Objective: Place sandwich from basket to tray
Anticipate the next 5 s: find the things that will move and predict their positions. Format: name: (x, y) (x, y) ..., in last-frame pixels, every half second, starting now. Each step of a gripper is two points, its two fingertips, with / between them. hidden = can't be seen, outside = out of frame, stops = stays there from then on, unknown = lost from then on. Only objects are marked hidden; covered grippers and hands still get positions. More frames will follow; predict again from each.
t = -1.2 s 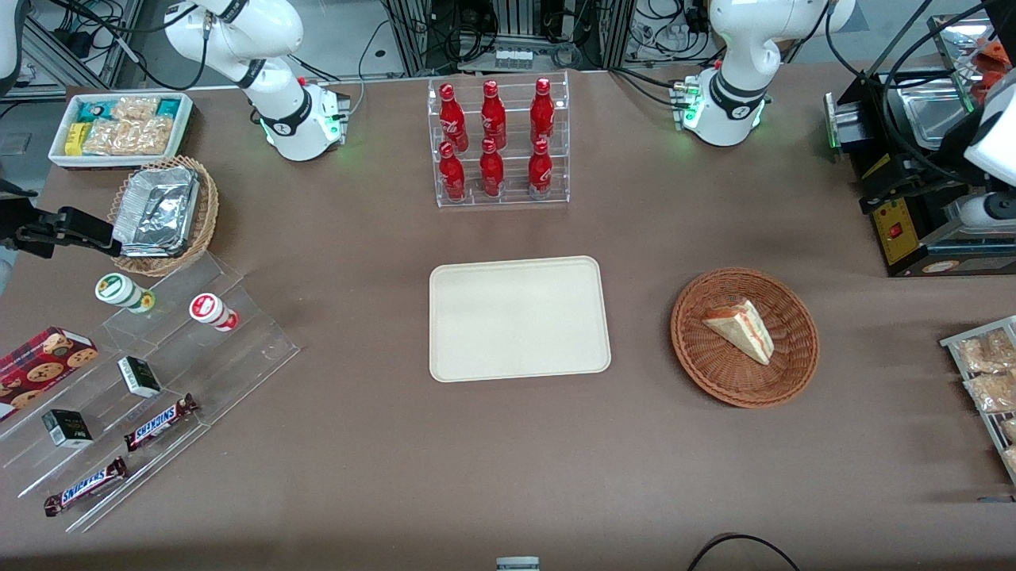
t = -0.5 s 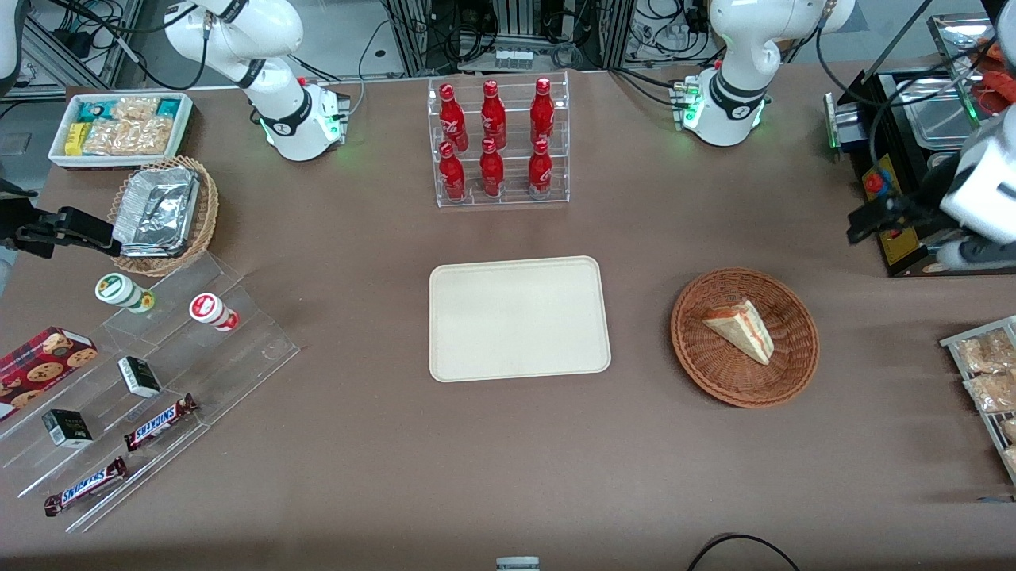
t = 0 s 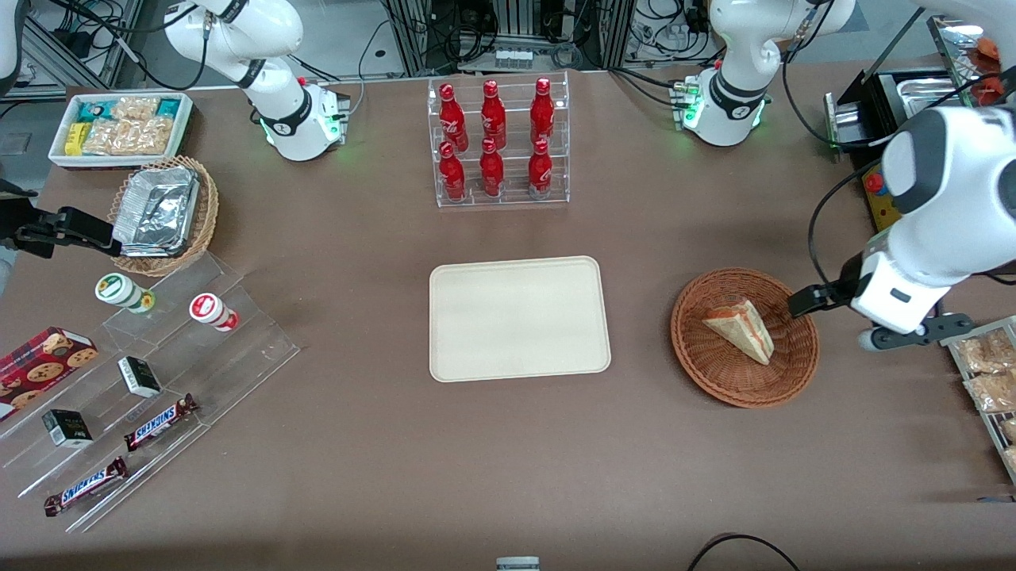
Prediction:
triangular sandwich: (741, 330) (741, 330) (741, 330) (741, 330) (741, 330) (741, 330) (742, 329) (738, 321) (665, 315) (585, 321) (538, 318)
gripper: (795, 312)/(847, 301) (779, 325)/(822, 305) (767, 322)/(797, 293) (749, 327)/(773, 296) (732, 329)/(756, 300) (728, 329)/(751, 301) (733, 324)/(742, 312) (742, 308)/(747, 302) (667, 293)/(674, 289) (578, 291)/(586, 289) (531, 291)/(539, 290)

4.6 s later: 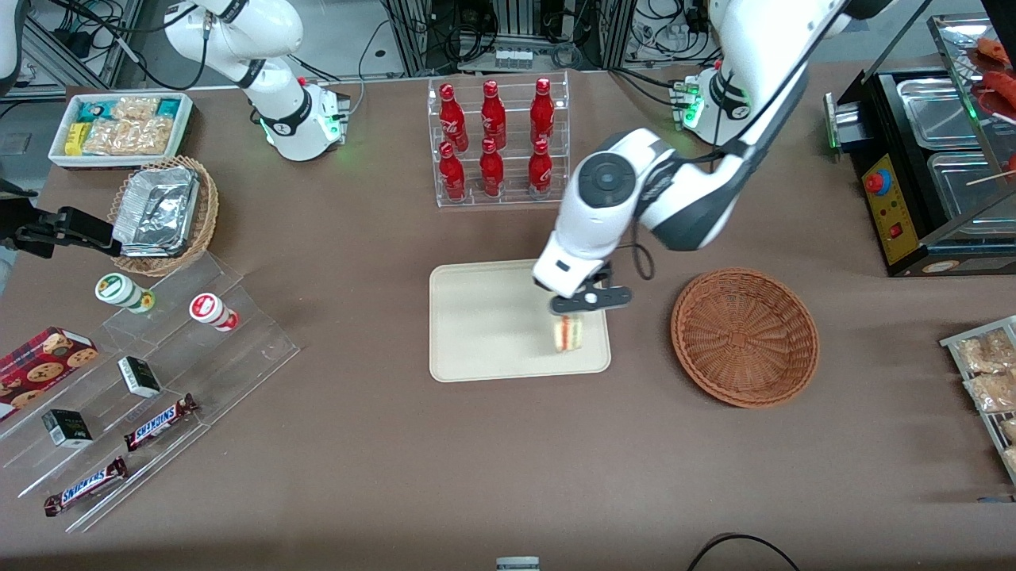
triangular sandwich: (567, 322) (531, 317) (522, 316) stops
gripper: (561, 292)/(570, 291) (527, 291)/(535, 291) (515, 292)/(522, 292) (515, 296)/(523, 295) (499, 303)/(536, 298) (539, 306)/(585, 288) (657, 287)/(711, 268) (739, 248)/(799, 237) (812, 221)/(872, 215) (832, 229)/(895, 223) (845, 237)/(914, 233)

